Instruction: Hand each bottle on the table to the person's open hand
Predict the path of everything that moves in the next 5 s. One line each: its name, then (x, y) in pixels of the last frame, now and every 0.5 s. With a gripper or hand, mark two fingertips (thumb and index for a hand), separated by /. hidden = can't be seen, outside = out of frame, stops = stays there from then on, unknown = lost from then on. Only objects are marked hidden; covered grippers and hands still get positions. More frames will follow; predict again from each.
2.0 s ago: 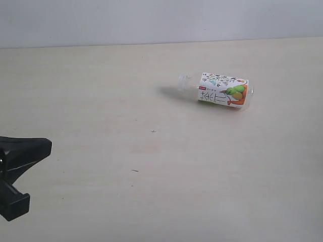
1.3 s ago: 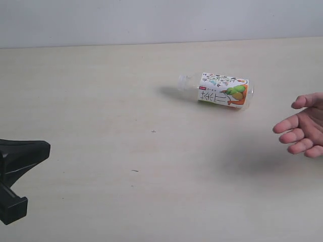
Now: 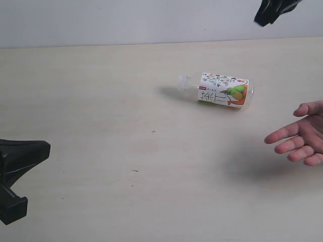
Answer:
clear plastic bottle with fruit label: (218, 90) (218, 90) (218, 90) (218, 90) (219, 91) (238, 52) (290, 11) (310, 28) (313, 68) (313, 107) (312, 100)
person's hand: (295, 113)/(265, 141) (293, 115)/(264, 142) (291, 116)/(263, 143) (291, 117)/(264, 144) (288, 118)/(261, 144) (286, 114)/(262, 138) (281, 101)/(260, 122) (288, 100)/(270, 122) (299, 103)/(285, 127) (303, 111)/(286, 138) (297, 107)/(289, 129)
robot's right gripper: (258, 26)/(258, 26) (225, 80)/(235, 53) (220, 94)/(229, 67) (218, 101)/(228, 74) (221, 100)/(227, 85) (234, 60)/(249, 48) outside (304, 38)/outside outside outside outside

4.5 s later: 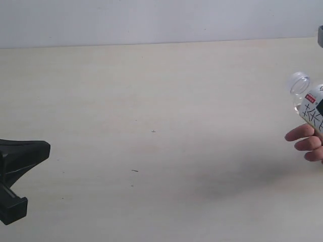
clear plastic bottle with fruit label: (313, 107) (312, 100) (309, 100) (307, 98) hidden hidden hidden hidden hidden hidden hidden
person's hand: (303, 111)/(286, 138) (297, 107)/(289, 129) (290, 103)/(291, 117) (286, 99)/(291, 116) outside outside outside outside outside outside outside
robot's right gripper: outside outside (318, 126)/outside (312, 99)/outside outside outside outside outside outside outside outside

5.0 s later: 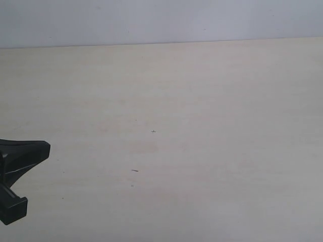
robot's left gripper: (55, 151)/(55, 151) (55, 151)/(55, 151) (55, 151)/(55, 151) (55, 151)/(55, 151) (51, 147)/(51, 148) outside outside outside outside outside outside

